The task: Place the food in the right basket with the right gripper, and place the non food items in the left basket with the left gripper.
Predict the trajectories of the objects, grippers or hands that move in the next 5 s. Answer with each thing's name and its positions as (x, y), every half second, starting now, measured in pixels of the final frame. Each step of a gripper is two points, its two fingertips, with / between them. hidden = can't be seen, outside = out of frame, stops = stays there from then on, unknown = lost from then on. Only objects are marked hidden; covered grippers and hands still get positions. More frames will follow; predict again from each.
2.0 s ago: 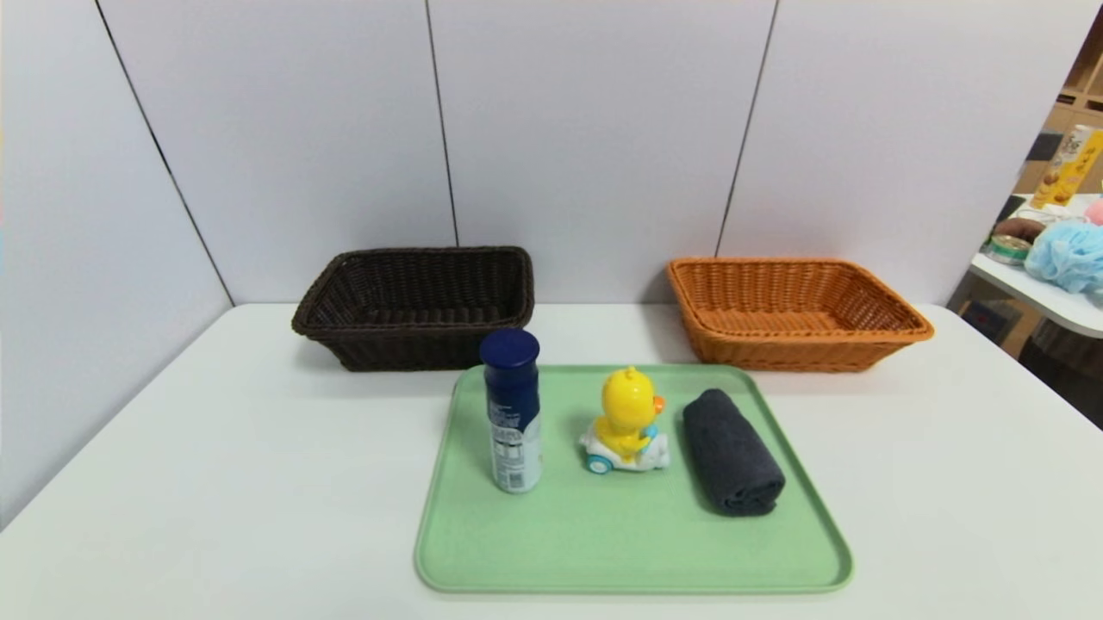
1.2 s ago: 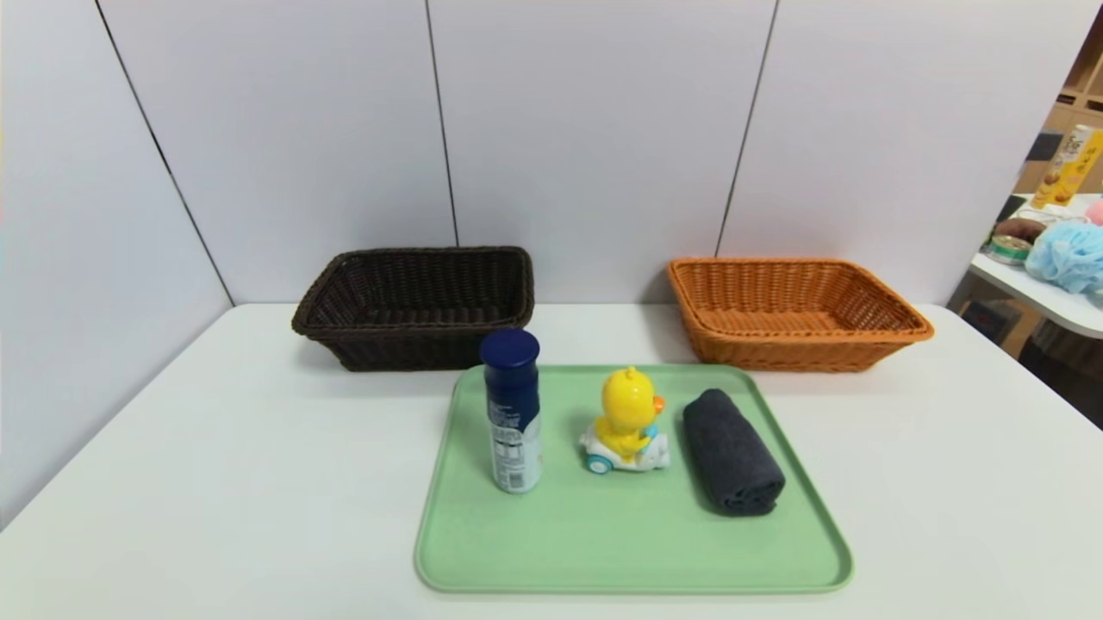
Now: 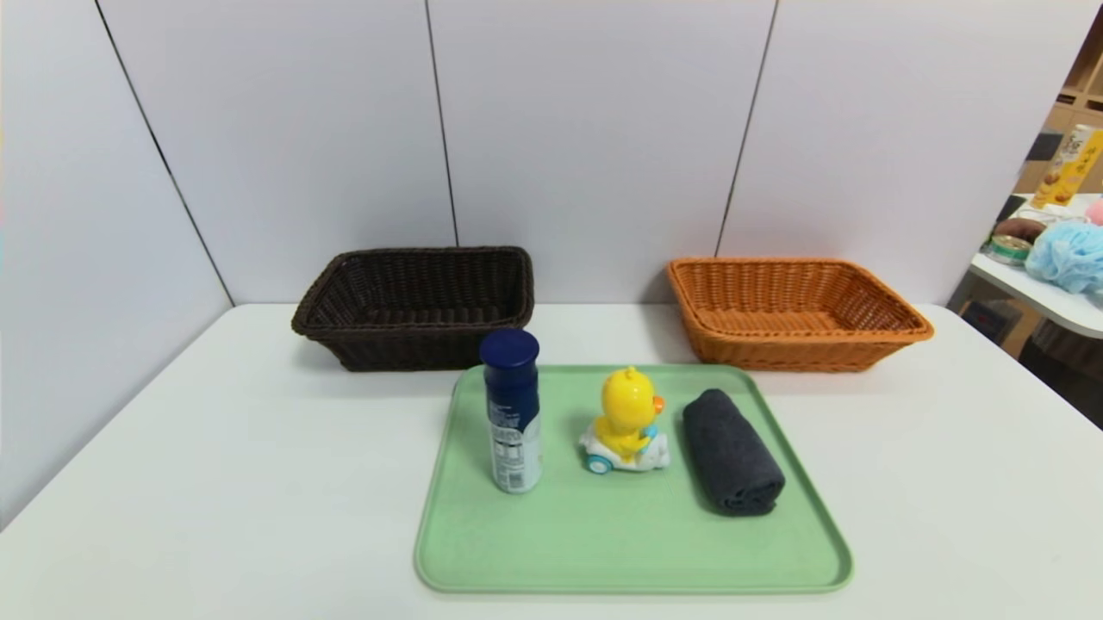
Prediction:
robot's left gripper: outside outside outside/(7, 546) (5, 464)/(93, 478) (190, 424)/(260, 443) (295, 404)/(363, 430) (292, 423)/(357, 475) (286, 427)/(351, 481) (293, 411)/(357, 464) stops
robot's right gripper: outside outside outside (1058, 494)/outside (971, 492)/(1043, 466) (911, 471)/(973, 435) (882, 472)/(941, 430) (821, 456)/(880, 415) (794, 459)/(854, 421) (738, 431)/(808, 409) (696, 439)/(765, 415)

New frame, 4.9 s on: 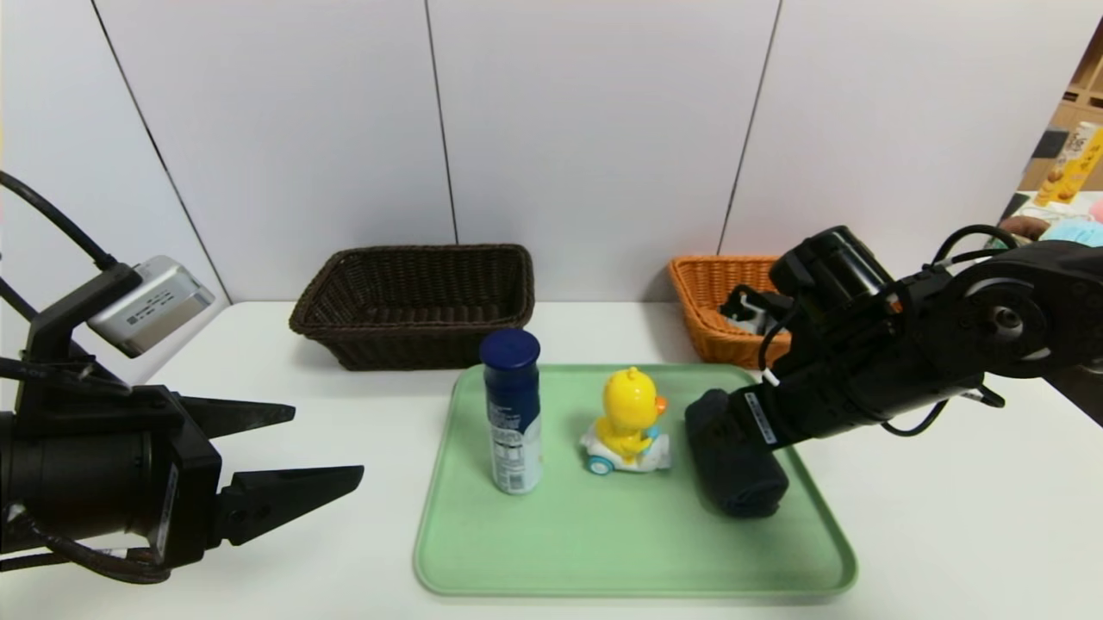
rolled dark gray towel: (733, 453) (733, 453) (733, 453) (733, 453) (733, 453) (735, 451) (741, 443) (754, 378) (743, 247) (684, 186) (596, 195)
robot's left gripper: (292, 414)/(356, 468) (290, 418)/(355, 471) (290, 418)/(354, 471) (289, 418)/(353, 472) (288, 418)/(353, 472) (287, 418)/(352, 472) (287, 416)/(351, 470) (282, 415)/(346, 470) (283, 411)/(349, 460) (284, 409)/(351, 454) (277, 403)/(348, 442)
robot's right gripper: (698, 438)/(767, 414) (695, 444)/(764, 418) (695, 451)/(764, 423) (693, 456)/(762, 426) (692, 458)/(761, 429) (705, 453)/(752, 433) (728, 443)/(736, 440) (742, 376)/(751, 373) (737, 228)/(747, 228) (679, 174)/(687, 174) (587, 190)/(593, 189)

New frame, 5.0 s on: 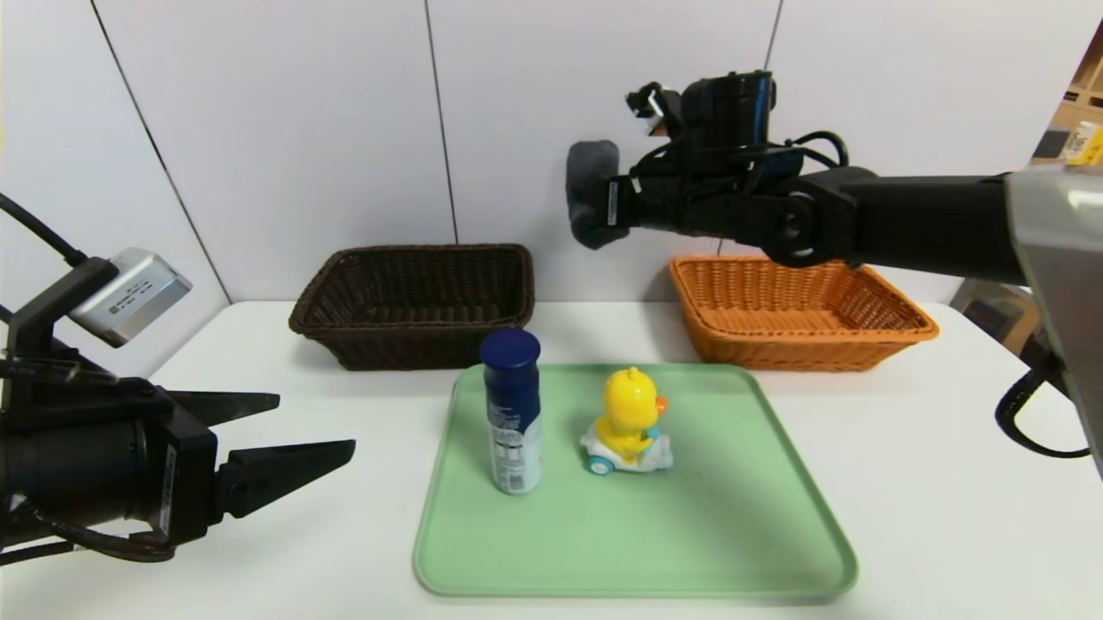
rolled dark gray towel: (596, 195) (552, 218) (509, 242) (488, 253) (479, 258) (482, 262) (481, 261) (479, 268) (477, 282) (475, 295) (474, 300)
robot's right gripper: (587, 190)/(593, 189) (523, 231)/(530, 229) (489, 248)/(496, 245) (483, 249)/(489, 245) (476, 253)/(483, 249) (478, 256)/(484, 252) (480, 255)/(486, 251) (464, 265)/(497, 241) (458, 268)/(504, 234) (490, 244)/(541, 213) (584, 209)/(638, 191)

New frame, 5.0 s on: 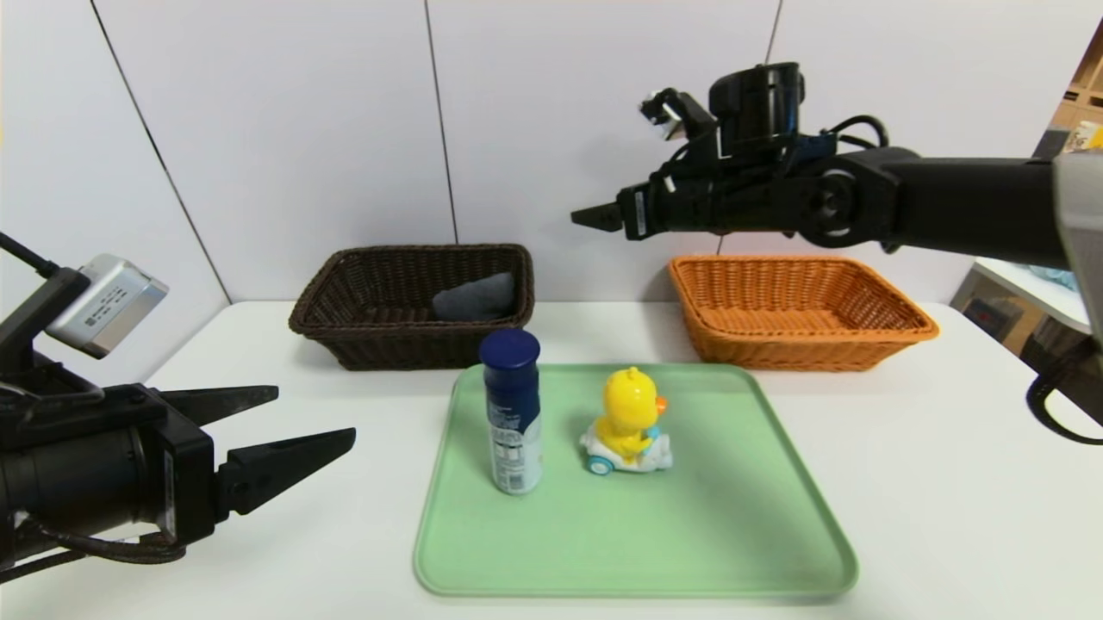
robot's left gripper: (276, 394)/(347, 431) (276, 381)/(348, 416) (291, 351)/(360, 384) (359, 338)/(416, 383) (436, 373)/(476, 452) (437, 383)/(476, 461) (427, 371)/(467, 452) (396, 359)/(440, 427) (363, 363)/(417, 404) (339, 353)/(395, 392) (317, 344)/(374, 379)
robot's right gripper: (584, 209)/(638, 191) (695, 190)/(756, 187) (797, 210)/(868, 217) (872, 299)/(948, 290) (914, 341)/(994, 323) (914, 355)/(995, 335) (896, 353)/(976, 328) (775, 364)/(846, 322) (636, 347)/(704, 293) (556, 363)/(622, 295) (526, 385)/(589, 313)

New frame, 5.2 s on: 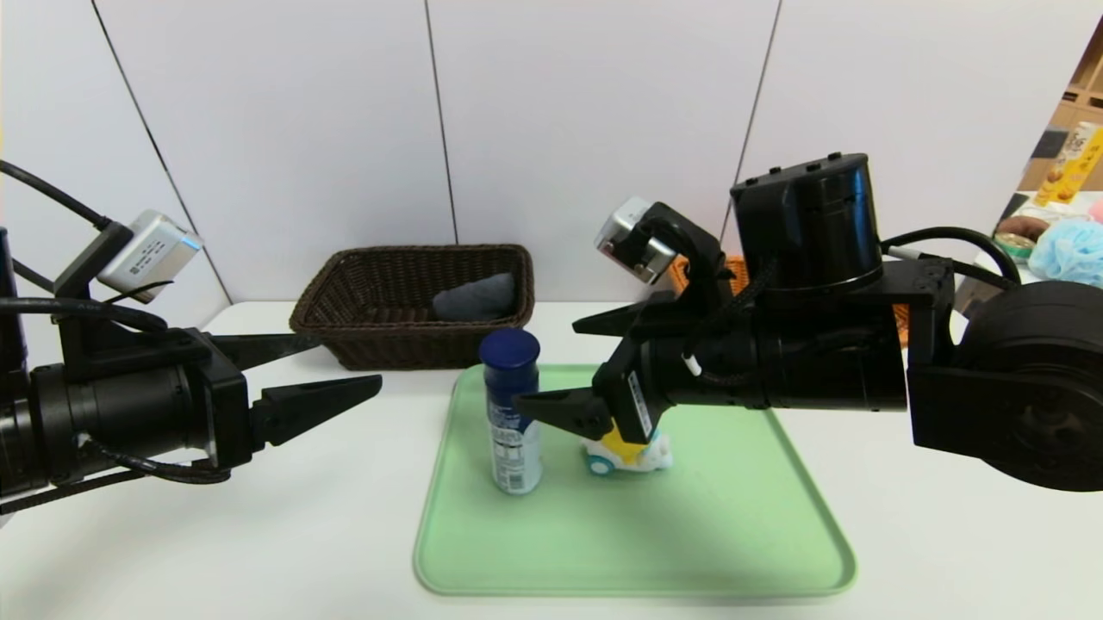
robot's right gripper: (515, 394)/(577, 322) (489, 413)/(551, 341) (471, 408)/(533, 340) (467, 416)/(527, 351) (463, 418)/(523, 355) (461, 413)/(521, 350) (467, 411)/(528, 348) (468, 408)/(530, 345) (466, 408)/(525, 347) (478, 398)/(506, 369) (473, 393)/(501, 365)

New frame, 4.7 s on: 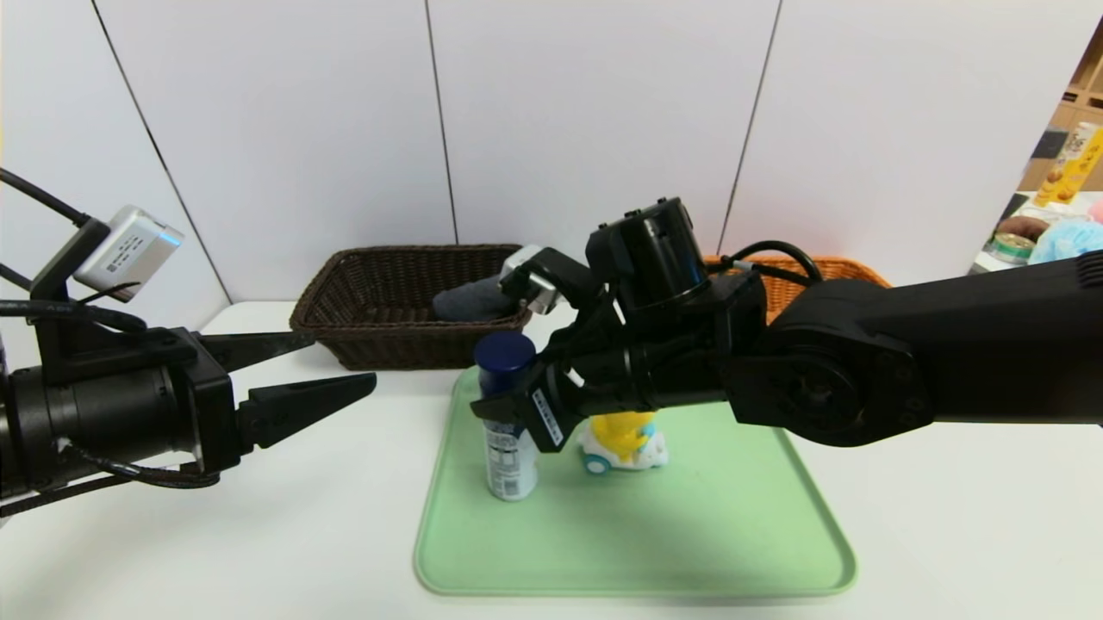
blue and white bottle: (508, 415) (505, 406) (516, 361) (598, 239) (720, 191) (796, 233) (803, 250) (804, 265) (805, 276) stops
robot's right gripper: (476, 400)/(503, 371) (472, 383)/(501, 355) (481, 332)/(512, 308) (574, 201)/(603, 190) (705, 158)/(732, 151) (781, 204)/(808, 197) (799, 226)/(826, 220) (791, 235)/(818, 229) (782, 242)/(827, 232) (825, 217)/(879, 209) (900, 173)/(966, 169)

